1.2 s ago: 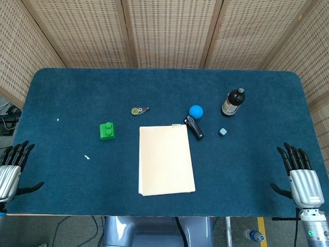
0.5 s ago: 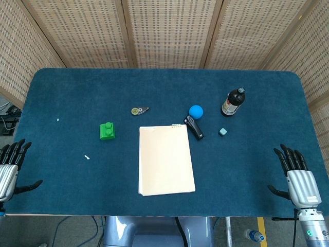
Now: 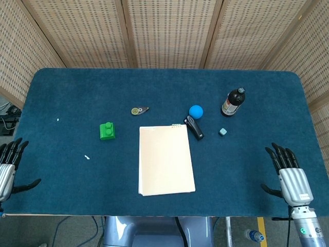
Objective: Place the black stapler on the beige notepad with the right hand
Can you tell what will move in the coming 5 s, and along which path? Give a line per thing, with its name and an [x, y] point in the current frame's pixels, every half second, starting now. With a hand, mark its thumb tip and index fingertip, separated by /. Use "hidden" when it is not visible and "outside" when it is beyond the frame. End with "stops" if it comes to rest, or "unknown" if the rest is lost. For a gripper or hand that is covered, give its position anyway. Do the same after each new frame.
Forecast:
black stapler: [194, 128] [194, 128] [194, 128] [194, 128] [194, 128] [194, 128] [194, 128] [194, 128] [192, 128] [183, 131] [170, 144]
right robot hand: [261, 185]/[266, 148] [227, 168]/[225, 143] [196, 159]/[194, 137] [190, 148]/[189, 127] [187, 141]/[187, 123] [188, 137]/[188, 121] [187, 137]/[189, 122] [191, 137]/[193, 124] [191, 137]/[195, 126] [182, 136]/[187, 129] [170, 149]/[175, 142]

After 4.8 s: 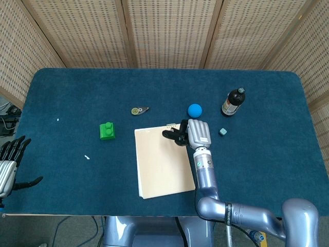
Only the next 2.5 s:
black stapler: [176, 136] [160, 156] [151, 163] [147, 168] stops
left robot hand: [42, 177]/[30, 139] [41, 177]/[28, 139] [40, 176]/[28, 139] [40, 176]/[27, 138] [40, 176]/[26, 138] [37, 175]/[21, 138]
right robot hand: [176, 141]/[180, 134] [161, 161]/[166, 153] [153, 168]/[157, 160] [150, 174]/[151, 159] [159, 170]/[157, 144] [196, 160]/[194, 128]

